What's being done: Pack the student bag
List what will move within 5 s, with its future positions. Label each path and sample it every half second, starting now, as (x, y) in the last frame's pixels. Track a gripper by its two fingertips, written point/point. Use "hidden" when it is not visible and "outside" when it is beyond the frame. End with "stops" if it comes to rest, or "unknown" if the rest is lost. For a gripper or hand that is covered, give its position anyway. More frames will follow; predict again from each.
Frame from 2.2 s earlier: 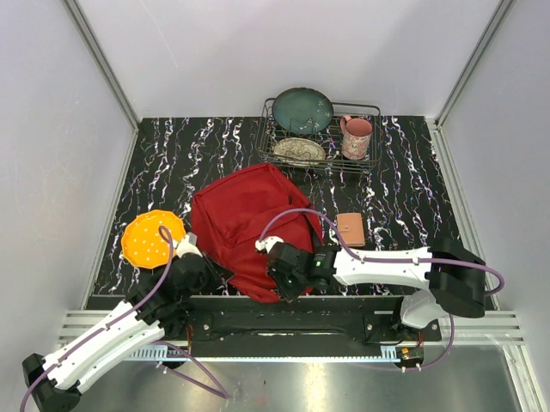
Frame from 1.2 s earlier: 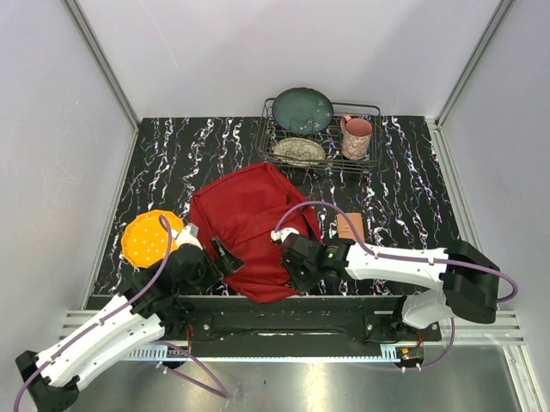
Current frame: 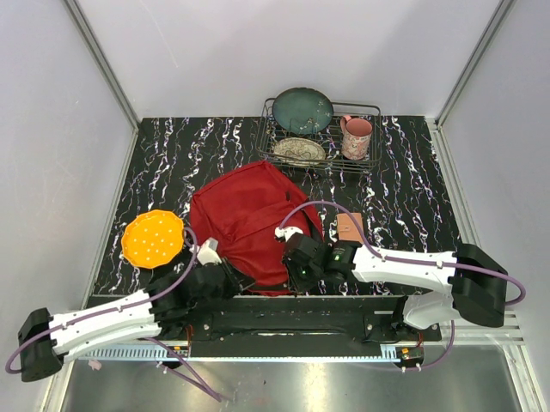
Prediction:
red backpack: (253, 226) (248, 228) (243, 230) (244, 230) (247, 229) (245, 228) (242, 227) (241, 227) (243, 226) (251, 226) (265, 230)
left gripper: (255, 282)/(253, 285) (237, 278)/(234, 282) (212, 257)/(231, 274) (238, 249)/(255, 276) (245, 239)/(261, 269) (221, 225)/(238, 254) (204, 218)/(223, 247) (196, 224)/(222, 251) (221, 249)/(230, 264) (250, 269)/(247, 275) (270, 279)/(265, 284)
right gripper: (291, 288)/(297, 291) (290, 282)/(295, 286) (296, 274)/(300, 278) (301, 274)/(305, 278) (302, 276)/(306, 280) (285, 280)/(290, 284) (272, 279)/(277, 283) (272, 270)/(277, 274) (277, 273)/(283, 278) (287, 287)/(292, 290) (305, 293)/(311, 298)

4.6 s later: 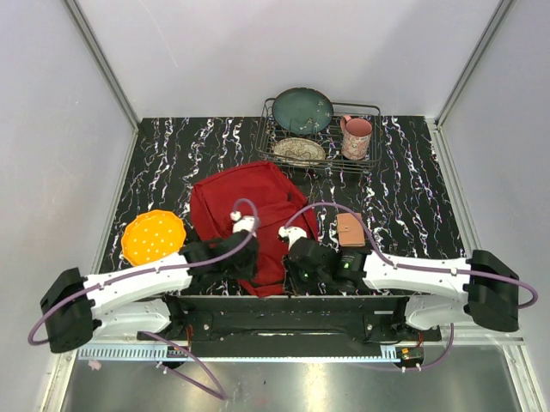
red backpack: (253, 226) (267, 231) (272, 231) (260, 222) (257, 220) (257, 222) (256, 222) (259, 223) (258, 223) (254, 224) (251, 225)
left gripper: (254, 271)/(251, 276) (274, 281)/(269, 285) (267, 280)/(262, 284) (226, 248)/(223, 253) (223, 246)/(220, 251) (204, 221)/(227, 247) (201, 235)/(230, 264) (234, 234)/(259, 264) (246, 243)/(262, 266) (240, 259)/(244, 272) (204, 253)/(233, 269)
right gripper: (290, 289)/(295, 293) (308, 294)/(315, 299) (308, 292)/(314, 300) (272, 275)/(277, 281) (283, 245)/(290, 259) (285, 254)/(291, 267) (285, 254)/(291, 268) (286, 276)/(291, 284) (288, 278)/(293, 284) (291, 265)/(297, 271) (297, 259)/(304, 265)

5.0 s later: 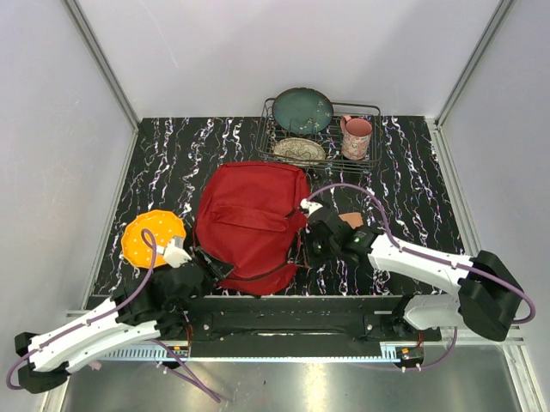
red backpack: (251, 226) (259, 226) (259, 227) (259, 227) (259, 227) (259, 227) (260, 231) (259, 233) (259, 234) (259, 234) (276, 232)
left gripper: (198, 249)/(233, 268) (246, 230)/(270, 260) (272, 234)/(280, 267) (278, 230)/(289, 292) (285, 242)/(295, 296) (280, 277)/(286, 292) (273, 290)/(276, 295) (270, 290)/(273, 295) (268, 289)/(269, 295) (268, 289)/(269, 295) (257, 264)/(295, 294)
right gripper: (298, 259)/(305, 265) (308, 270)/(314, 275) (310, 270)/(316, 275) (315, 270)/(321, 275) (317, 269)/(322, 273) (317, 269)/(322, 273) (314, 258)/(318, 262) (317, 246)/(322, 250) (321, 234)/(325, 238) (321, 230)/(327, 234) (341, 217)/(346, 222)

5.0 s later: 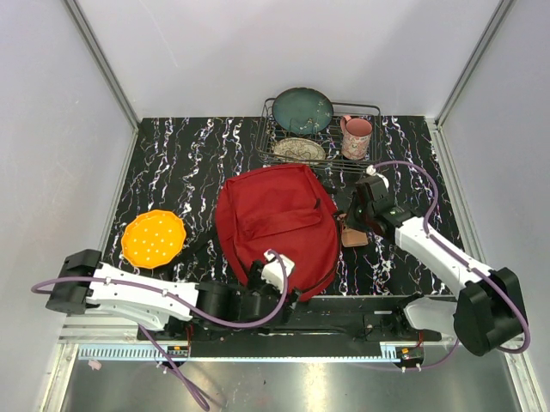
left gripper: (256, 263)/(297, 294) (260, 235)/(274, 257) (255, 238)/(268, 264) (250, 241)/(261, 271) (244, 245)/(255, 278) (245, 247)/(254, 278) (245, 251)/(253, 277) (245, 263)/(250, 277) (244, 261)/(250, 277) (238, 241)/(252, 271) (215, 219)/(235, 245)
right gripper: (343, 216)/(347, 221) (335, 217)/(351, 227) (328, 212)/(342, 221) (320, 207)/(333, 214) (313, 202)/(324, 207) (313, 203)/(322, 207) (313, 204)/(319, 207) (309, 204)/(314, 207) (309, 205)/(314, 208) stops

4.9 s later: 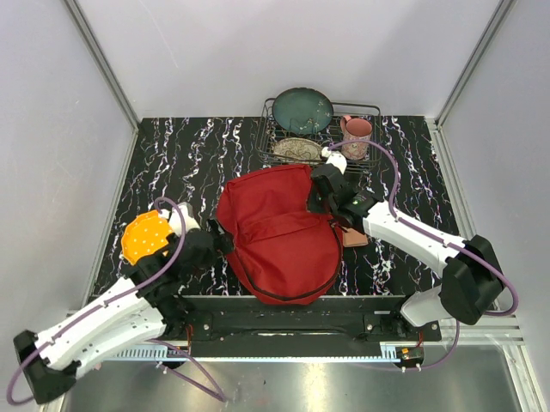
tan leather wallet: (352, 229) (352, 229) (352, 229) (352, 229) (352, 229) (352, 229) (352, 229) (352, 229) (348, 228) (339, 225) (335, 226)
left gripper: (213, 220)/(233, 245) (227, 218)/(251, 241) (228, 216)/(257, 238) (225, 217)/(258, 238) (222, 220)/(255, 240) (214, 221)/(245, 241) (208, 220)/(238, 239) (209, 220)/(238, 239) stops
right gripper: (308, 208)/(313, 211) (301, 210)/(306, 213) (274, 214)/(279, 217) (253, 216)/(259, 220) (247, 216)/(257, 220) (310, 215)/(323, 227) (362, 213)/(377, 230) (354, 217)/(371, 233) (348, 220)/(364, 235) (342, 221)/(355, 234) (338, 223)/(352, 234)

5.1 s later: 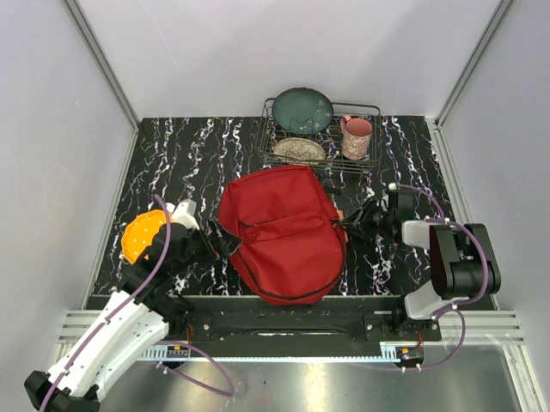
red backpack: (283, 233) (284, 234) (293, 234) (299, 237) (300, 237) (297, 237) (283, 239) stops
tan leather wallet: (333, 227) (335, 226) (347, 227) (354, 235) (357, 237) (357, 237) (356, 237) (352, 235) (345, 234) (338, 231) (337, 230)
left gripper: (213, 219)/(242, 240) (213, 219)/(242, 241) (216, 220)/(245, 243) (224, 222)/(252, 246) (233, 231)/(252, 249) (243, 243)/(248, 251) (227, 244)/(229, 249) (235, 245)/(238, 251) (242, 246)/(244, 252) stops
right gripper: (337, 223)/(351, 234) (340, 225)/(351, 232) (356, 224)/(365, 233) (361, 228)/(372, 241) (365, 229)/(378, 246) (367, 230)/(383, 250) (359, 223)/(378, 242) (355, 211)/(370, 232) (349, 213)/(362, 236) (343, 223)/(353, 238) (342, 224)/(352, 237)

